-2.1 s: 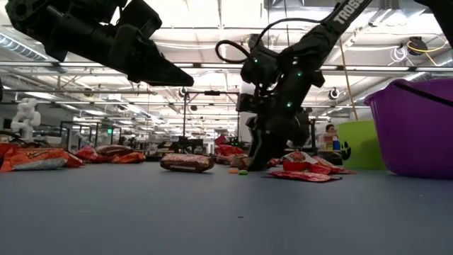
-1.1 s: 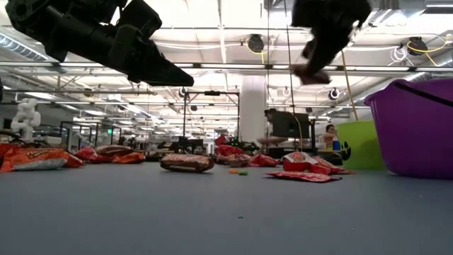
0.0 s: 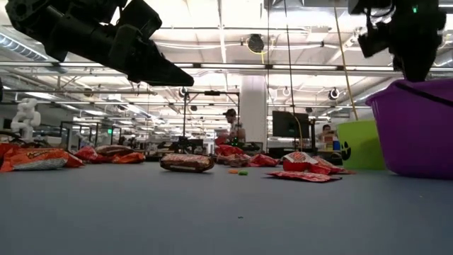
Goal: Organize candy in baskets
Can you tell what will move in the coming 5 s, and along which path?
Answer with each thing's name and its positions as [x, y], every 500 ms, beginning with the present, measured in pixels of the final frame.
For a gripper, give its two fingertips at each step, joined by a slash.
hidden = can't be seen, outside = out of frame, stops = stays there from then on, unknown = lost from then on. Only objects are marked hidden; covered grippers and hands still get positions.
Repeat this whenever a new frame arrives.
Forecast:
brown candy bar: [187, 163] [187, 163] [188, 162] [196, 155] [219, 129] [235, 104] [251, 79] [268, 71] [331, 64] [402, 68] hidden
robot's left gripper: [193, 82]/[191, 79] [184, 110]/[180, 110] [179, 156]/[174, 158] [185, 160]/[183, 163] [211, 127]/[211, 127] [233, 93]/[233, 93] [238, 84]/[238, 84] [235, 89]/[234, 89] [226, 103]/[224, 103] [227, 102]/[225, 102] [229, 99]/[228, 99]
robot's right gripper: [415, 91]/[414, 95] [310, 13]/[306, 28] [295, 27]/[291, 39] [282, 51]/[280, 60] [269, 82]/[265, 86] [256, 72]/[250, 79] [254, 75]/[252, 78] [271, 72]/[270, 73] [340, 57]/[339, 58] [405, 67]/[405, 68] [414, 64]/[414, 71]

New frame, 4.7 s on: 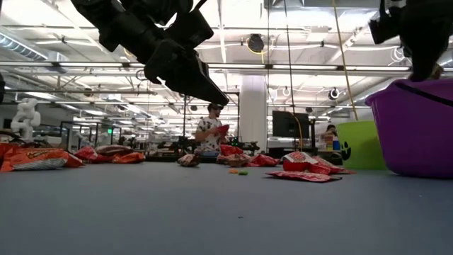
brown candy bar: [188, 161] [188, 161] [188, 161] [190, 161] [192, 161] [198, 154] [219, 119] [235, 89] [235, 84] [237, 82] [254, 81]
robot's left gripper: [227, 102]/[225, 102] [224, 110]/[224, 109] [185, 135]/[194, 136] [182, 156]/[193, 156] [187, 166]/[193, 167] [195, 162]/[196, 162] [223, 120]/[223, 120] [236, 86]/[236, 87] [237, 84]/[237, 85] [239, 81]/[239, 81] [234, 81]/[235, 89]
robot's right gripper: [420, 84]/[420, 85] [359, 33]/[358, 46] [313, 35]/[310, 44] [307, 54]/[304, 60] [307, 54]/[304, 59] [304, 52]/[301, 58] [281, 52]/[280, 58] [256, 84]/[254, 88] [245, 66]/[242, 74] [241, 71]/[241, 71] [256, 68]/[256, 68]

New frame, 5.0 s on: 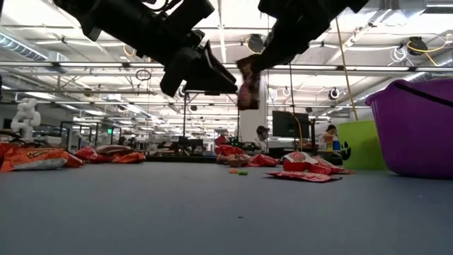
brown candy bar: [249, 82] [320, 68] [388, 65] hidden hidden hidden hidden hidden hidden hidden hidden
white and red candy packet: [298, 159] [298, 159] [298, 159] [298, 159] [298, 159] [298, 159] [298, 159] [294, 158] [293, 131] [334, 78] [399, 71]
robot's left gripper: [235, 80]/[236, 88] [223, 101]/[223, 109] [225, 103]/[225, 111] [224, 104]/[225, 111] [223, 107]/[225, 114] [201, 114]/[203, 118] [193, 126]/[195, 129] [194, 124]/[196, 127] stops
robot's right gripper: [253, 69]/[253, 69] [320, 53]/[320, 54] [381, 41]/[381, 42] [418, 83]/[418, 84] [363, 31]/[362, 45] [313, 51]/[310, 58] [300, 125]/[303, 126] [290, 169]/[295, 167] [289, 143]/[289, 143] [337, 73]/[337, 74] [420, 70]/[420, 70]

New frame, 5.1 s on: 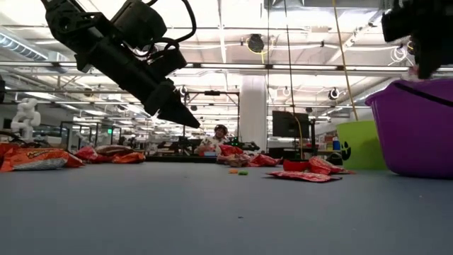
brown candy bar: [239, 161] [239, 161] [239, 161] [239, 161] [239, 161] [239, 160] [240, 158] [245, 122] [248, 61] [245, 47] [253, 43]
robot's left gripper: [196, 122]/[198, 125] [196, 122]/[198, 125] [196, 122]/[198, 125] [209, 111]/[216, 108] [230, 143]/[240, 142] [230, 167]/[241, 169] [234, 170]/[238, 171] [238, 132]/[241, 133] [235, 69]/[235, 68] [236, 62]/[236, 61] [237, 61]/[239, 58]
robot's right gripper: [425, 81]/[425, 81] [428, 88]/[428, 94] [348, 32]/[346, 42] [311, 45]/[310, 50] [305, 40]/[304, 43] [307, 42]/[306, 46] [307, 42]/[306, 46] [306, 43]/[305, 48] [274, 44]/[268, 47] [251, 45]/[245, 48] [248, 41]/[246, 42]

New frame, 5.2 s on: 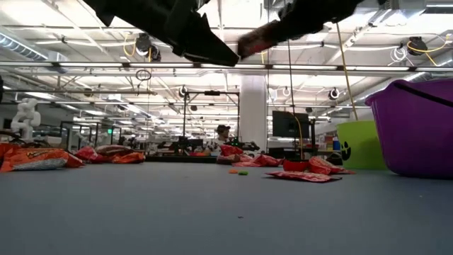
brown candy bar: [227, 159] [227, 159] [227, 159] [227, 159] [227, 159] [227, 159] [227, 159] [227, 159] [226, 159] [225, 140] [224, 81]
robot's left gripper: [235, 63]/[237, 59] [230, 69]/[232, 66] [229, 71]/[231, 69] [221, 85]/[225, 85] [203, 117]/[209, 119] [202, 133]/[207, 134] [216, 148]/[219, 150] [221, 156]/[222, 159] [217, 161]/[216, 163] [215, 140]/[216, 140] [213, 88]/[213, 88]
robot's right gripper: [265, 38]/[263, 39] [365, 46]/[363, 49] [417, 75]/[416, 76] [393, 62]/[390, 71] [324, 16]/[320, 23] [296, 18]/[295, 23] [280, 17]/[281, 20] [274, 32]/[274, 33] [272, 28]/[273, 30] [276, 40]/[276, 41] [272, 51]/[273, 52]

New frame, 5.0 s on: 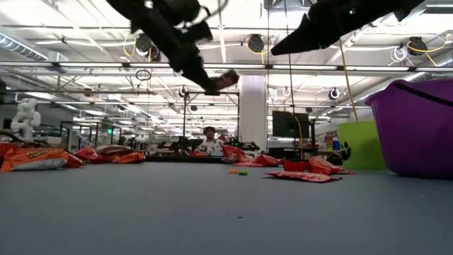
brown candy bar: [224, 81] [229, 33] [230, 21] [231, 20] [236, 23] [262, 26] [335, 42] [391, 64] hidden hidden hidden
robot's left gripper: [213, 88]/[213, 88] [223, 45]/[223, 44] [224, 41]/[224, 40] [224, 42]/[223, 41] [227, 38]/[224, 33] [203, 63]/[200, 60] [194, 89]/[191, 87] [197, 85]/[194, 82] [197, 85]/[194, 82] [198, 83]/[196, 80] [200, 81]/[198, 78]
robot's right gripper: [272, 51]/[273, 52] [243, 30]/[244, 31] [231, 18]/[230, 18] [229, 15]/[229, 16] [232, 6]/[232, 7] [257, 11]/[257, 13] [328, 36]/[327, 39] [406, 69]/[407, 70] [400, 61]/[400, 68] [358, 73]/[362, 73] [350, 100]/[356, 99]

